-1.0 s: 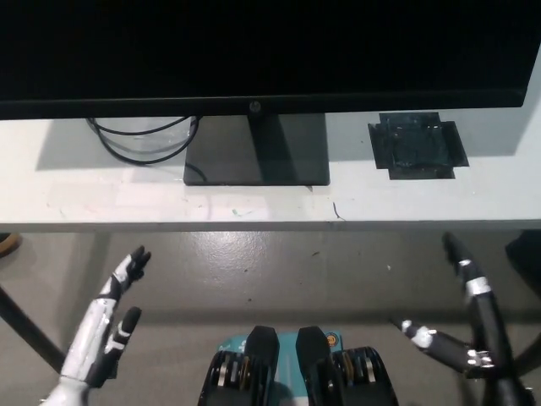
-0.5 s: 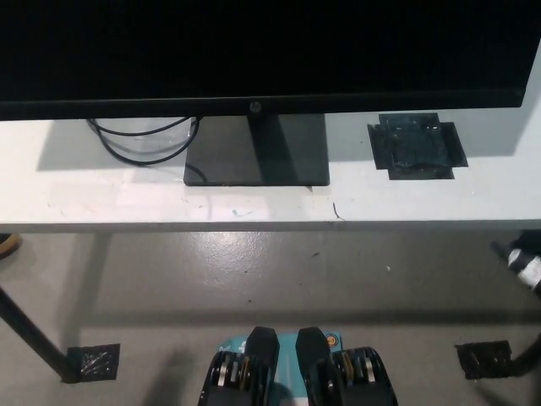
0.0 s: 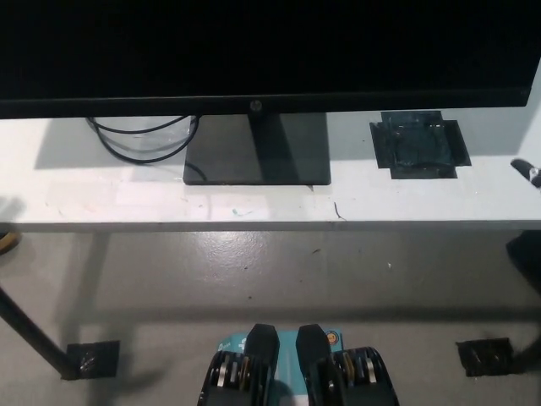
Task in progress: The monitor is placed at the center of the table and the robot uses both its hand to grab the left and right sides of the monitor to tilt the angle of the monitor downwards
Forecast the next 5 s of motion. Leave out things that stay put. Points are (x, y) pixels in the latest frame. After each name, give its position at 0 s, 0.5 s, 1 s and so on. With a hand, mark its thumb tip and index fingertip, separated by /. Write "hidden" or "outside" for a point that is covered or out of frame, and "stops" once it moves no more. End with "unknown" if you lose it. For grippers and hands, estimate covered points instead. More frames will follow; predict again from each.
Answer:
black HP monitor: (256, 64) (256, 64) (253, 63) (250, 62) (255, 61) (260, 60) (260, 60) (259, 60) (257, 59) (255, 57) (252, 51)
right robot hand: (512, 162)/(539, 114) (513, 108)/(539, 59) (504, 82)/(539, 28) (505, 64)/(539, 10) (515, 47)/(539, 5) (527, 33)/(539, 2) (527, 35)/(539, 4) (515, 39)/(539, 4) (513, 43)/(538, 6) (509, 48)/(537, 11) (498, 52)/(534, 15)

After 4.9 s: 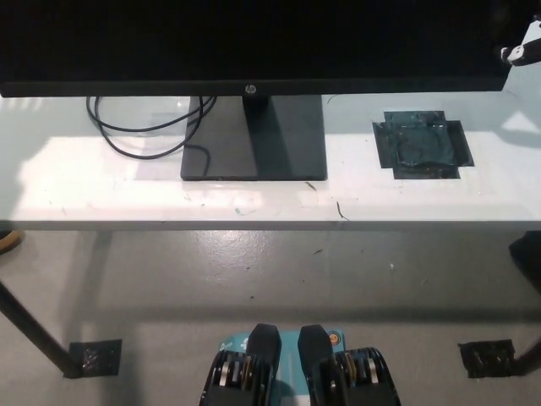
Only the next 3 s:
left robot hand: outside outside outside outside (48, 242)/(24, 185) (135, 310)/(139, 228) (180, 330)/(186, 270)
right robot hand: (499, 52)/(534, 15) (494, 52)/(532, 12) (493, 50)/(532, 8) (499, 112)/(520, 60) (511, 199)/(534, 135) (397, 304)/(431, 212) (340, 339)/(383, 263)

